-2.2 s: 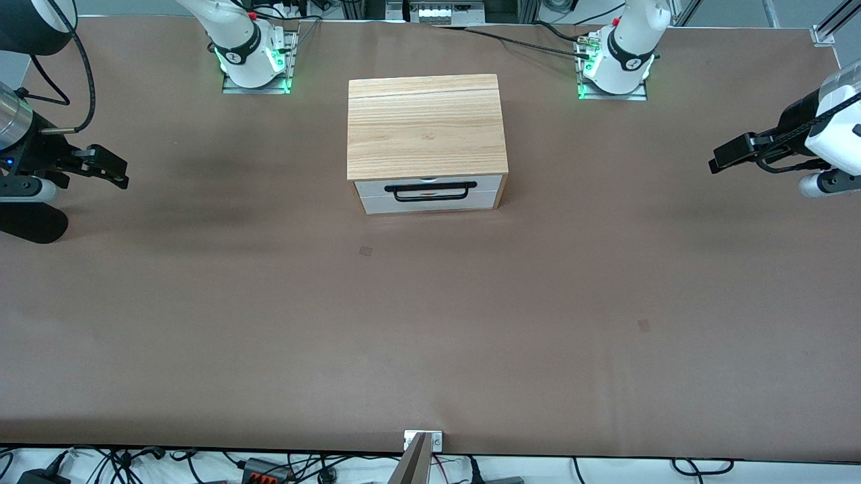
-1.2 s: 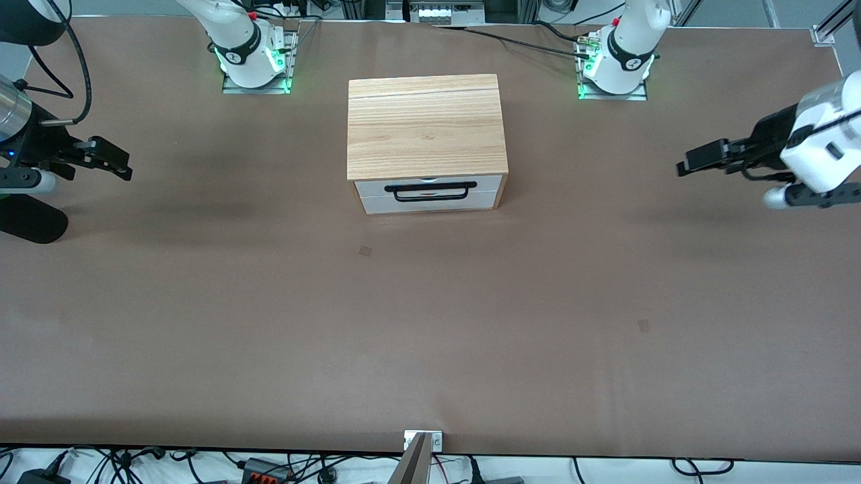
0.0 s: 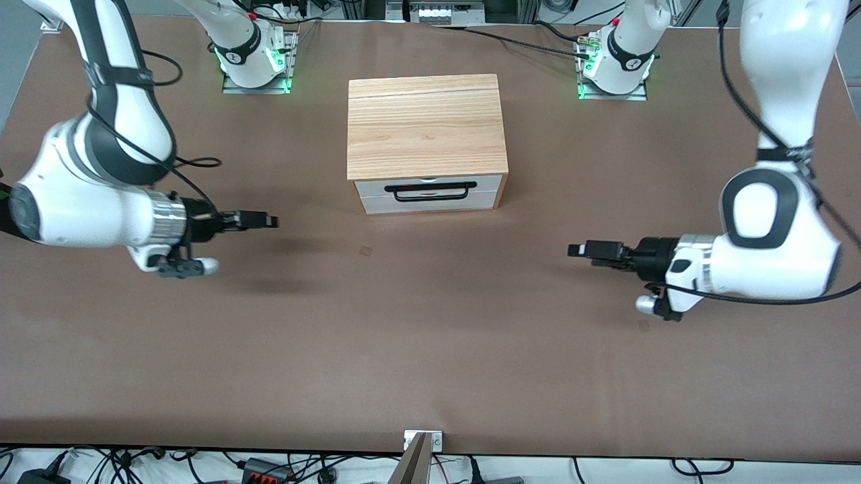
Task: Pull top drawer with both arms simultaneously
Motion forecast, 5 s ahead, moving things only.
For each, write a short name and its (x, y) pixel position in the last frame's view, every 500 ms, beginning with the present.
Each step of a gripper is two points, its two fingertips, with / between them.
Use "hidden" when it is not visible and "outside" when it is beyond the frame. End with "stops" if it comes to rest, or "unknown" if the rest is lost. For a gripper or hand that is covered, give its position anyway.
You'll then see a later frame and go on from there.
robot's left gripper: (567, 250)/(589, 260) (539, 242)/(545, 257) (505, 222)/(502, 237) (481, 201)/(474, 218) (476, 185)/(469, 203) (468, 186)/(464, 197) (465, 188)/(462, 197) (463, 191)/(461, 196) (462, 194)/(461, 199) (464, 212)/(463, 216) (465, 231)/(464, 235)
robot's right gripper: (246, 226)/(275, 222) (316, 238)/(331, 227) (372, 217)/(375, 203) (395, 207)/(396, 189) (408, 199)/(409, 190) (411, 193)/(411, 190) (411, 193)/(411, 190) (411, 193)/(411, 190) (411, 195)/(410, 192) (412, 212)/(412, 209) (413, 229)/(412, 226)

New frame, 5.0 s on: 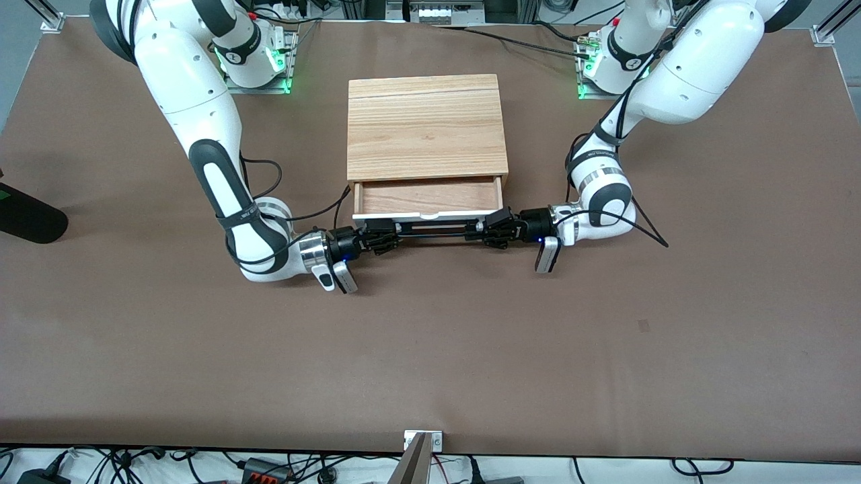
robot's left gripper: (464, 232)/(464, 237) (463, 240)/(463, 245) (461, 240)/(461, 245) (465, 243)/(465, 251) (481, 246)/(480, 268) (503, 251)/(503, 275) (549, 251)/(554, 277) (619, 241)/(633, 269) (721, 224)/(753, 252) (803, 213)/(853, 234) (779, 211)/(836, 215)
robot's right gripper: (413, 230)/(412, 227) (413, 235)/(412, 232) (405, 252)/(404, 238) (404, 256)/(402, 241) (407, 263)/(405, 248) (393, 266)/(401, 252) (323, 252)/(351, 238) (215, 241)/(257, 234) (137, 234)/(186, 234) (47, 218)/(100, 223) (47, 202)/(100, 206)

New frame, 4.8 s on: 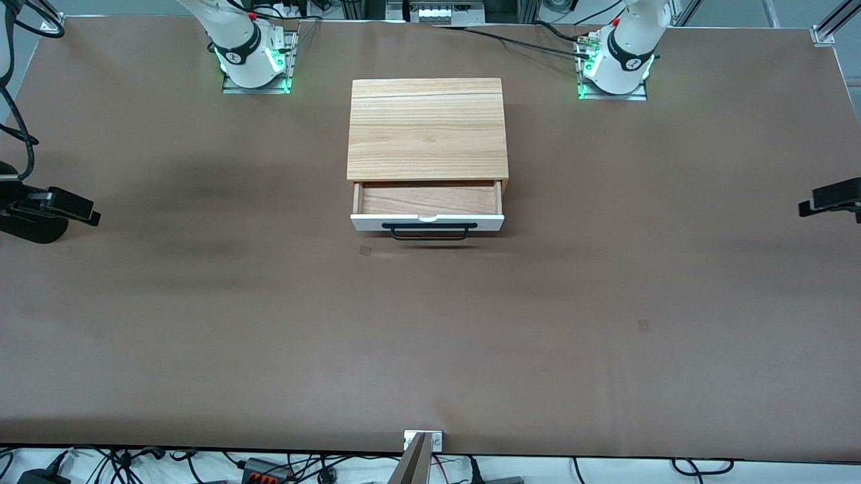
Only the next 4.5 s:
robot's left gripper: (801, 211)/(854, 217) (760, 213)/(819, 219) (749, 200)/(808, 205) (757, 199)/(816, 202) (769, 196)/(823, 198) (748, 169)/(804, 171) (732, 162)/(785, 165) stops
robot's right gripper: (42, 216)/(95, 220) (61, 181)/(112, 184) (65, 177)/(115, 179) (61, 180)/(111, 182) (64, 180)/(115, 182) stops

